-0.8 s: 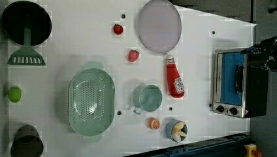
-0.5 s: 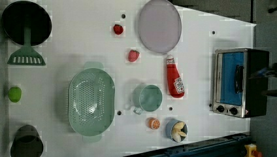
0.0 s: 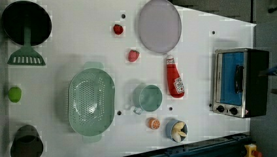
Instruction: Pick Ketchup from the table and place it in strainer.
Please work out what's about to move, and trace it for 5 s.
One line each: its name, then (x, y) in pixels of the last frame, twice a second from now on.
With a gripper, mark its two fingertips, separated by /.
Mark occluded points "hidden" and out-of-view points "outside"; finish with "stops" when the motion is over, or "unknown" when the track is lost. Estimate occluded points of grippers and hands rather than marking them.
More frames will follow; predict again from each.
red ketchup bottle: (174, 78) (174, 78) (174, 78) (174, 78) (178, 78) (186, 77) (198, 73) (223, 59) (173, 76) (120, 94) (88, 105)
black robot gripper: (259, 74)/(271, 91) (219, 82)/(231, 88) (191, 85)/(201, 85) (178, 85)/(187, 84) (174, 87)/(183, 86) (181, 87)/(190, 85) (192, 84)/(201, 83) (213, 72)/(225, 74) (167, 87)/(177, 89) (118, 104)/(126, 104) (114, 106)/(124, 106)

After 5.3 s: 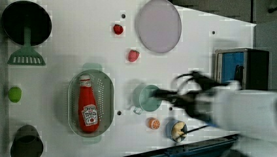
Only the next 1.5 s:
black robot gripper: (150, 94)/(162, 95) (242, 60)/(250, 82) (255, 72)/(263, 93) (247, 76)/(257, 97)

